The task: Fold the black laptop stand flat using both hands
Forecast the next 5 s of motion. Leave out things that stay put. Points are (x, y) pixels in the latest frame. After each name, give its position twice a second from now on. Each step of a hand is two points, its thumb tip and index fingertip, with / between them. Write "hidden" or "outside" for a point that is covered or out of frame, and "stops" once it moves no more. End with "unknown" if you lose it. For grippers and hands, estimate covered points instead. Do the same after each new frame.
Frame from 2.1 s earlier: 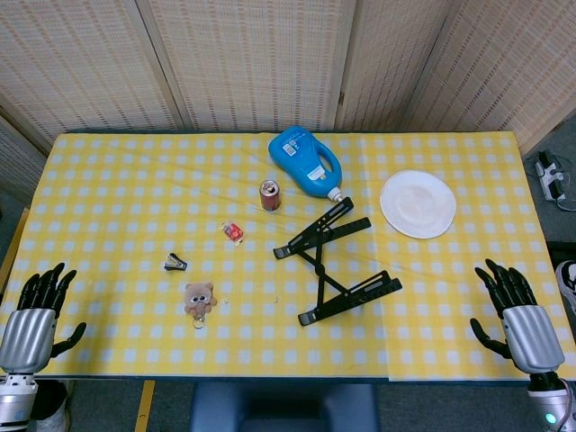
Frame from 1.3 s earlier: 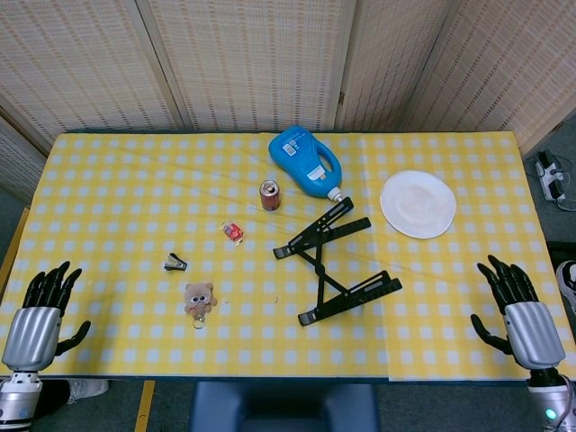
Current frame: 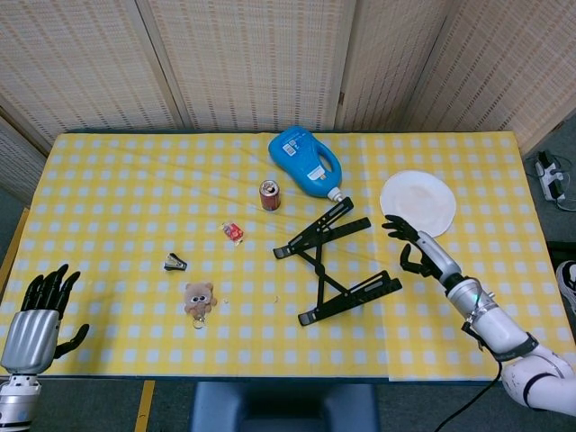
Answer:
black folding laptop stand: (335, 265) (335, 265) (332, 265) (324, 269) (312, 271) (304, 274) (302, 276) (298, 278) (291, 282) stops
right robot hand: (409, 245)/(388, 234) (351, 245)/(352, 222) (326, 243)/(329, 214) (300, 258)/(300, 225) (281, 284)/(270, 246) (280, 304)/(263, 263) (284, 296)/(268, 254) (264, 304)/(248, 263) (274, 309)/(253, 264) (312, 312)/(290, 262) (329, 328)/(308, 280)

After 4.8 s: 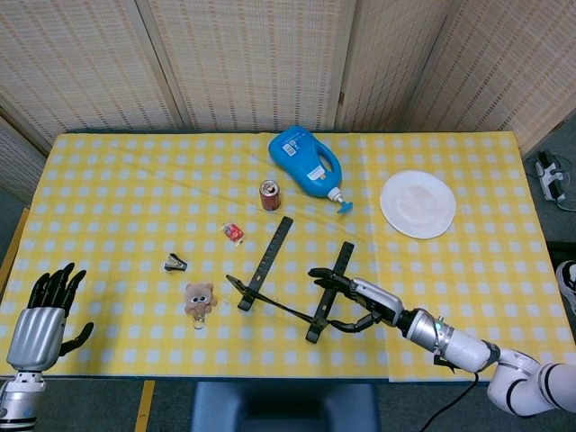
left robot hand: (92, 323)/(85, 271) (91, 323)/(84, 271) (93, 324)/(86, 272) (94, 325)/(88, 273) (95, 326)/(89, 274) (102, 322)/(98, 270) (141, 307)/(143, 260) (204, 301)/(213, 268) (232, 302)/(241, 279) (244, 299)/(248, 283) (245, 297)/(248, 285)
right robot hand: (329, 322)/(309, 274) (329, 336)/(306, 290) (334, 347)/(311, 301) (333, 354)/(311, 308) (332, 360)/(309, 316) (333, 364)/(308, 318) (350, 356)/(325, 301) (358, 346)/(337, 287) stops

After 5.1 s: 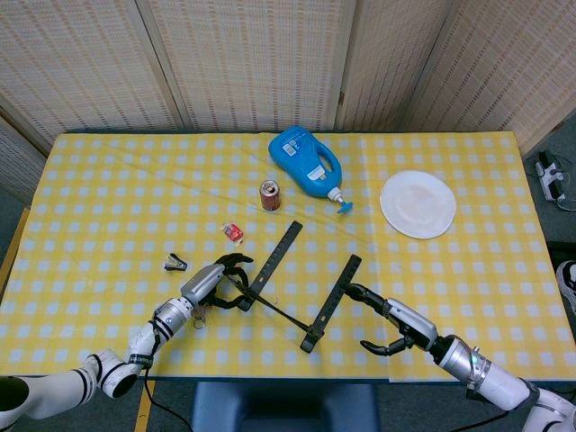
black folding laptop stand: (292, 287) (292, 290) (282, 294) (281, 294) (281, 291) (286, 289) (287, 289) (287, 289) (288, 288) stops
left robot hand: (245, 297)/(248, 285) (245, 301)/(246, 289) (233, 309)/(238, 290) (222, 306)/(232, 265) (208, 296)/(218, 253) (206, 290)/(219, 247) (214, 286)/(236, 239) (233, 288)/(260, 245) (245, 283)/(269, 239) (248, 282)/(271, 239) (251, 283)/(272, 241)
right robot hand: (361, 342)/(341, 285) (362, 342)/(341, 285) (350, 352)/(328, 296) (320, 352)/(300, 300) (317, 318)/(310, 264) (360, 284)/(367, 226) (359, 299)/(348, 254) (349, 315)/(331, 282) (345, 317)/(328, 297) (331, 316)/(318, 299) (321, 317)/(309, 299)

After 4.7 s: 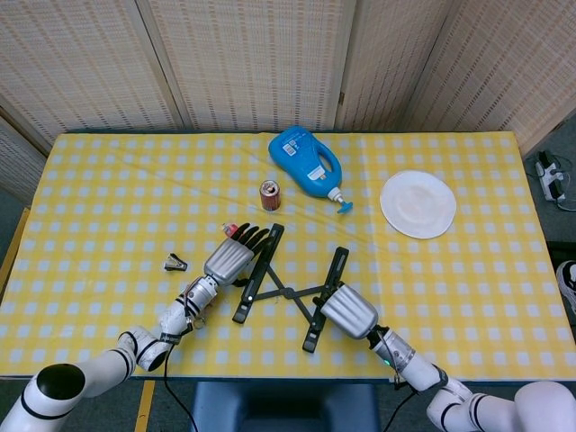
black folding laptop stand: (291, 288) (292, 288) (293, 289) (290, 292) (288, 294) (288, 294) (288, 294) (288, 294) (286, 295) (279, 295) (276, 295)
left robot hand: (248, 282)/(272, 239) (252, 284)/(272, 242) (256, 288)/(274, 248) (260, 298)/(280, 256) (253, 301)/(276, 253) (236, 291)/(256, 239) (227, 289)/(244, 236) (223, 288)/(239, 235) (222, 288)/(236, 235) (217, 283)/(231, 229) (182, 274)/(188, 219)
right robot hand: (325, 316)/(313, 300) (318, 317)/(307, 299) (309, 319)/(299, 300) (296, 322)/(285, 304) (288, 323)/(274, 306) (279, 315)/(259, 300) (272, 309)/(259, 297) (268, 310)/(255, 296) (267, 310)/(256, 298) (263, 309)/(247, 292) (318, 298)/(301, 266)

